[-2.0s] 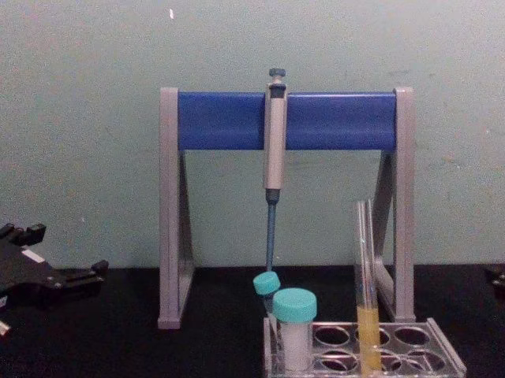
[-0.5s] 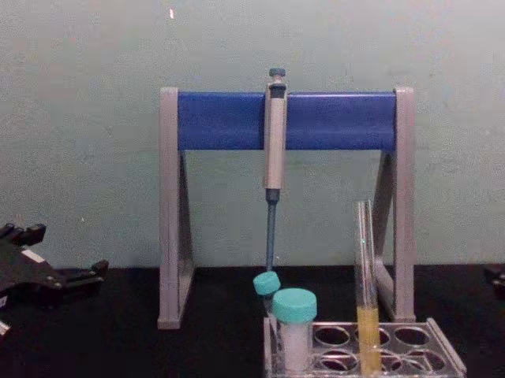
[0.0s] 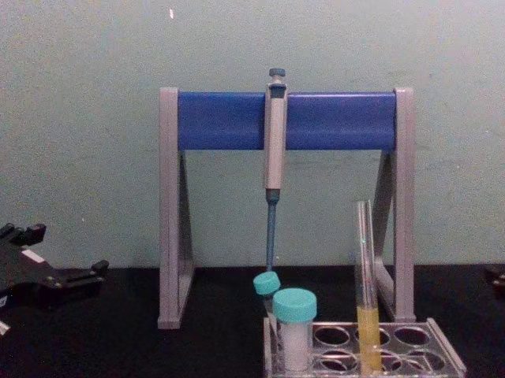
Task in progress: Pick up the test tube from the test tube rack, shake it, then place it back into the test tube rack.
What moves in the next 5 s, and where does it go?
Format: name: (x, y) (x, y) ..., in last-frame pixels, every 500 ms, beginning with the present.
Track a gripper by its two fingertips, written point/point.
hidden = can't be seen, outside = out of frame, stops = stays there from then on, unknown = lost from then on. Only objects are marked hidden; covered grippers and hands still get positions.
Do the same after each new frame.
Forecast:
glass test tube with yellow liquid: (367, 291) (367, 291) (367, 291) (367, 291) (367, 291) (367, 291) (367, 291) (367, 291) (367, 291) (368, 291) (375, 279)
robot's right gripper: (491, 271)/outside (478, 267)/outside (437, 266)/(495, 234) (397, 265)/(453, 238) (358, 279)/(410, 254) (333, 278)/(382, 256) (323, 269)/(372, 249) (325, 269)/(370, 251) (337, 264)/(360, 255) (345, 262)/(356, 258) (353, 247)/(364, 243)

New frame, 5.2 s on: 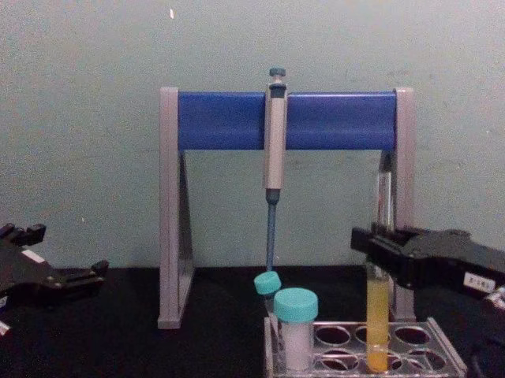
glass test tube with yellow liquid: (379, 271) (372, 229) (366, 187) (385, 187) (412, 190) (382, 207) (358, 196) (371, 191) (392, 201) (413, 213) (375, 206)
robot's right gripper: (358, 236)/(370, 231) (357, 187)/(370, 182) (347, 154)/(359, 149) (341, 152)/(353, 147) (392, 154)/(404, 150) (363, 174)/(376, 169) (333, 159)/(345, 155) (357, 156)/(370, 153) (386, 159)/(399, 155) (391, 175)/(404, 171) (332, 179)/(344, 174)

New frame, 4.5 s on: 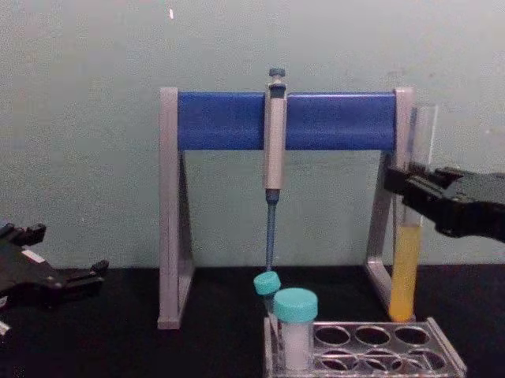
glass test tube with yellow liquid: (413, 213) (375, 206) (362, 200) (387, 195) (409, 195) (407, 209) (362, 203) (375, 192) (381, 186) (382, 185) (383, 192)
robot's right gripper: (391, 175)/(404, 171) (332, 179)/(344, 174) (349, 163)/(361, 159) (364, 160)/(377, 156) (399, 157)/(412, 154) (386, 172)/(400, 168) (334, 162)/(346, 158) (353, 152)/(366, 149) (369, 150)/(382, 148) (368, 149)/(381, 146) (364, 150)/(377, 147)

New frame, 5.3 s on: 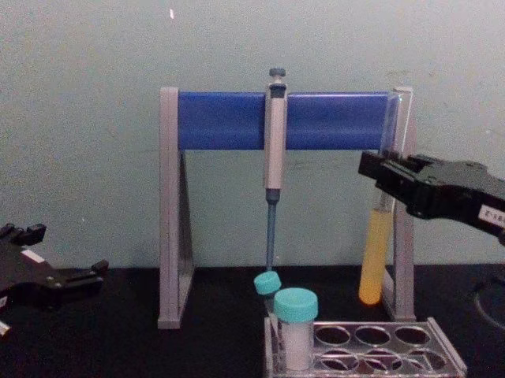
glass test tube with yellow liquid: (384, 199) (387, 223) (386, 238) (382, 251) (379, 265) (376, 278) (373, 291) (372, 291) (365, 291) stops
robot's right gripper: (367, 160)/(380, 156) (369, 185)/(381, 181) (367, 199)/(379, 195) (362, 215)/(375, 210) (357, 232)/(370, 227) (356, 252)/(368, 247) (353, 263)/(366, 258) (353, 264)/(366, 259) (340, 267)/(374, 253) (332, 271)/(384, 250) (332, 271)/(384, 250)

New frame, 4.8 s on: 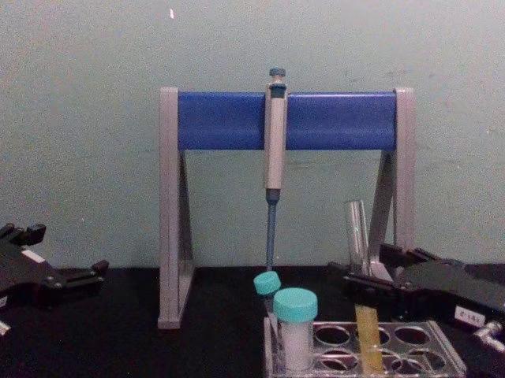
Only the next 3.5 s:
robot's right gripper: (332, 271)/(384, 250) (347, 269)/(399, 248) (432, 272)/(492, 257) (473, 314)/outside (458, 359)/outside stops

